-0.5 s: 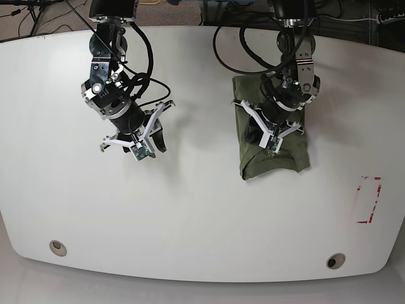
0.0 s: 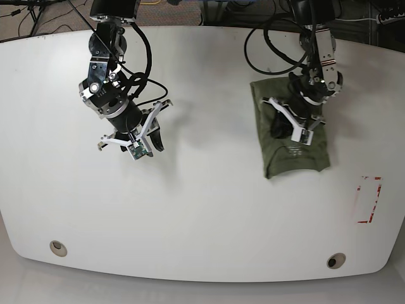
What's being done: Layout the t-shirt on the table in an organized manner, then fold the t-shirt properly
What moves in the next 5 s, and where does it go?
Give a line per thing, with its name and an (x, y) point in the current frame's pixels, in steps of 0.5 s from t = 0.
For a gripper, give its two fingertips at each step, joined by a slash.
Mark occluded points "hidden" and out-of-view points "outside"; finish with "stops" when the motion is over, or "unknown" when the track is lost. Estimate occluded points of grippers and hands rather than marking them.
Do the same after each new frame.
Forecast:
green folded t-shirt: (290, 125) (336, 122) (382, 118) (400, 112) (404, 111) stops
robot's left gripper: (285, 135)/(282, 135) (346, 133)/(344, 133) (375, 130)/(373, 129) (391, 124)/(389, 123) (388, 161)/(385, 160) (324, 167)/(321, 166) (308, 99)/(305, 98) (312, 30)/(309, 29) outside outside (281, 1)/(279, 1)
robot's right gripper: (159, 151)/(151, 156) (159, 151)/(151, 155) (161, 143)/(153, 147) (161, 140)/(153, 144) (166, 143)/(158, 147) (145, 155)/(137, 158) (143, 99)/(134, 102) (145, 36)/(137, 38) outside outside outside

